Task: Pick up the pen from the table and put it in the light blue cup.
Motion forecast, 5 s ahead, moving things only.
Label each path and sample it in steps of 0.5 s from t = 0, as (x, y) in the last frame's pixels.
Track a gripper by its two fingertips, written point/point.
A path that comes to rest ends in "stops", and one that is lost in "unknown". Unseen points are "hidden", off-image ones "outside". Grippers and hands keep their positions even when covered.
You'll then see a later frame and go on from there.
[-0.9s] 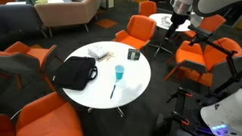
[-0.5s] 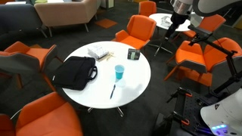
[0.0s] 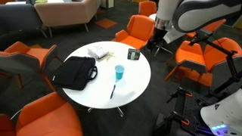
dark blue pen: (113, 92) (113, 92) (113, 92) (113, 92) (113, 92) (113, 92) (111, 91) (111, 91) (112, 83) (114, 74) (116, 68)
gripper: (160, 46)/(150, 52) (142, 65)/(130, 68) (126, 76)/(115, 76) (121, 82)/(111, 82) (120, 85)/(110, 84) (118, 85)/(110, 85) (113, 86)/(111, 86) (112, 86)/(112, 86) (114, 77)/(113, 77) (115, 68)/(114, 68) (120, 56)/(120, 56)

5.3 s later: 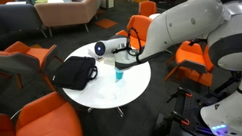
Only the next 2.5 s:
gripper: (122, 52)/(121, 52) (124, 53)/(124, 53) (123, 58)/(123, 58) (121, 61)/(120, 61) (121, 62)/(117, 62) (124, 60)/(114, 59)

